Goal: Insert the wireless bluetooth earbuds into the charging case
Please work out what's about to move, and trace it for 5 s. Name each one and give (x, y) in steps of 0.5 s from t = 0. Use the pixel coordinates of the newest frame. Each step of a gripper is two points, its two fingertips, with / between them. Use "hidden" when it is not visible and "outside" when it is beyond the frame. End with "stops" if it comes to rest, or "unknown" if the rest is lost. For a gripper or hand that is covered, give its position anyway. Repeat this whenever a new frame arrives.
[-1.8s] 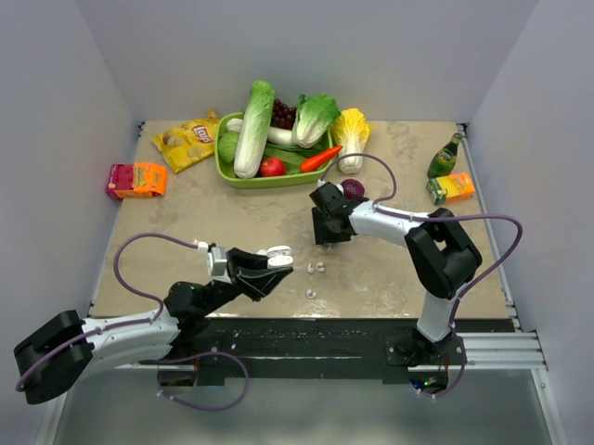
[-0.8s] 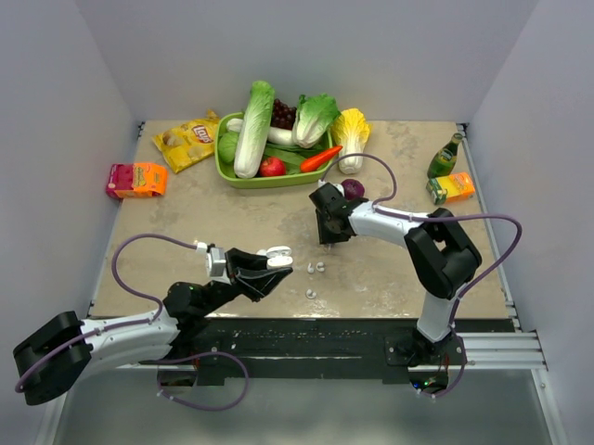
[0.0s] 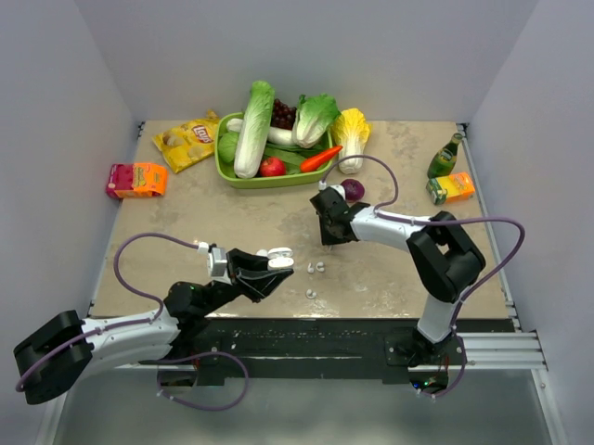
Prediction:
white open charging case: (280, 259) (282, 259) (297, 253) (320, 228) (333, 210) (339, 202) (343, 199) (343, 197) stops
white earbud: (329, 246) hidden hidden (339, 189) (339, 188) (340, 186) (343, 183) (342, 184) hidden hidden hidden
robot's left gripper: (289, 260)/(292, 269) (290, 260)/(293, 269) (308, 254)/(312, 262) (331, 227)/(335, 237) (342, 211)/(346, 221) (351, 199)/(355, 208) (355, 204)/(359, 212) (356, 201)/(360, 209) (354, 197)/(358, 205) stops
robot's right gripper: (327, 241)/(331, 241) (325, 225)/(329, 224) (347, 185)/(352, 184) (342, 190)/(346, 186) (335, 187)/(339, 183) stops

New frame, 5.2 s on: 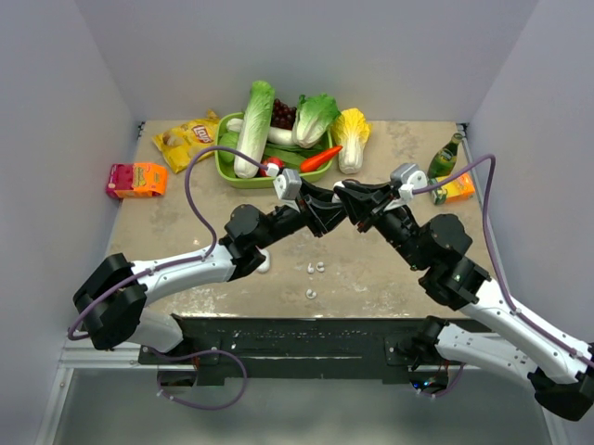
robot's left gripper: (352, 196)/(357, 203) (353, 196)/(357, 204) (353, 193)/(358, 201) (353, 192)/(357, 200) (351, 192)/(356, 200) (345, 196)/(350, 203) (342, 197)/(347, 205) stops
robot's right gripper: (335, 186)/(340, 183) (335, 186)/(339, 183) (333, 190)/(341, 184) (332, 185)/(351, 175) (332, 177)/(352, 168) (354, 178)/(364, 173) (341, 195)/(341, 195) (335, 202)/(335, 202) (332, 202)/(332, 202) stops

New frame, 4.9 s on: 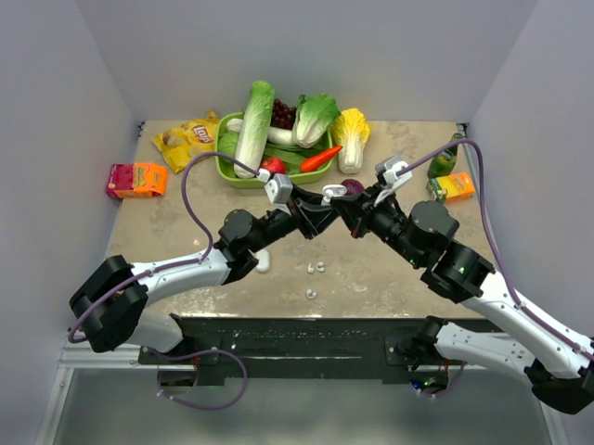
white open charging case: (334, 195) (334, 195) (330, 199) (305, 205) (262, 215) (241, 222) (229, 227) stops
white earbud: (329, 194) (320, 200) (286, 249) (278, 283) (283, 296) hidden hidden hidden hidden hidden hidden
robot's left gripper: (341, 199)/(346, 207) (341, 200)/(346, 207) (340, 202)/(344, 210) (323, 204)/(328, 209) (274, 214)/(280, 217) (239, 225)/(246, 227) (235, 230)/(242, 230) stops
robot's right gripper: (332, 198)/(332, 198) (331, 197)/(331, 197) (333, 195)/(333, 195) (350, 189)/(356, 186) (320, 248)/(332, 243) (278, 274)/(291, 259) (278, 301)/(288, 284) (277, 301)/(285, 286) (279, 305)/(286, 293) (278, 300)/(281, 294) (294, 282)/(298, 278)

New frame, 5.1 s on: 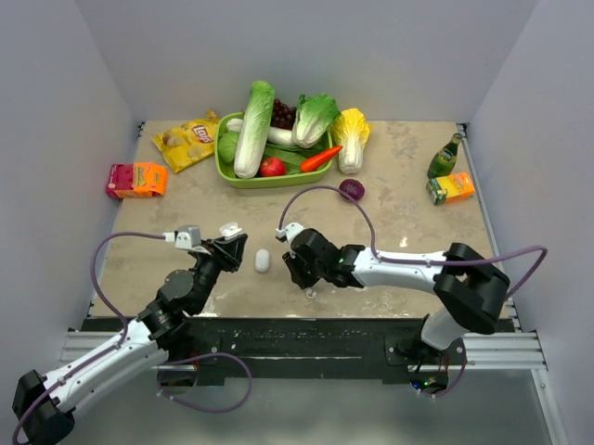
white open charging case: (232, 231) (260, 225) (288, 224) (315, 227) (318, 228) (318, 227) (317, 226) (317, 225) (316, 224) stops
robot's left gripper: (238, 233)/(245, 234) (256, 224)/(263, 226) (305, 229)/(310, 235) (323, 230)/(326, 238) (328, 232)/(331, 240) (328, 231)/(330, 239) (328, 230)/(330, 238) (327, 229)/(330, 238) (326, 228)/(329, 236) stops
robot's right gripper: (293, 279)/(298, 275) (303, 228)/(308, 225) (320, 213)/(324, 210) (314, 219)/(318, 216) (309, 221)/(313, 217) (310, 220)/(314, 217) (308, 222)/(312, 219) (309, 222)/(313, 220) (307, 222)/(315, 217) (307, 222)/(322, 216) (316, 216)/(336, 210)

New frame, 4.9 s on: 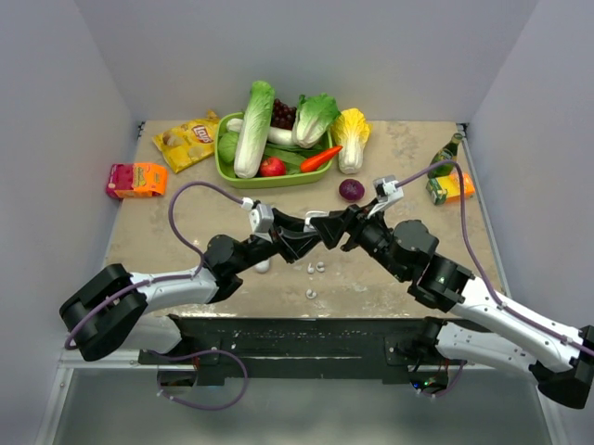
white open charging case: (316, 222) (312, 216) (309, 211) (307, 208) (306, 206) (305, 204) (305, 203) (304, 202) (302, 200) (305, 194) (309, 191)
robot's left gripper: (324, 225)/(327, 233) (321, 219)/(325, 228) (317, 210)/(323, 219) (314, 206)/(321, 214) (312, 204)/(319, 212) (312, 201)/(319, 210) (311, 201)/(318, 209) (309, 201)/(317, 209) (306, 199)/(314, 207) (305, 189)/(313, 196) (314, 192)/(321, 198)
robot's right gripper: (312, 218)/(329, 212) (321, 206)/(345, 199) (304, 208)/(334, 198) (301, 203)/(332, 195) (300, 203)/(331, 195) (295, 206)/(326, 197) (301, 208)/(332, 200) (303, 210)/(334, 201) (310, 206)/(341, 198) (308, 206)/(338, 195) (301, 206)/(332, 194)

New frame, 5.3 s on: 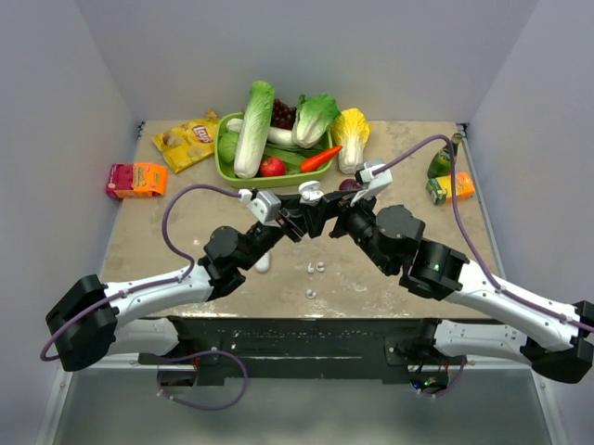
robot's right gripper: (301, 203)/(333, 191) (305, 198)/(338, 188) (309, 194)/(342, 185) (316, 191)/(348, 182) (299, 201)/(330, 190) (302, 203)/(333, 192) (304, 204)/(336, 193) (306, 205)/(337, 193) (313, 201)/(345, 192) (309, 205)/(340, 192) (302, 205)/(333, 193)

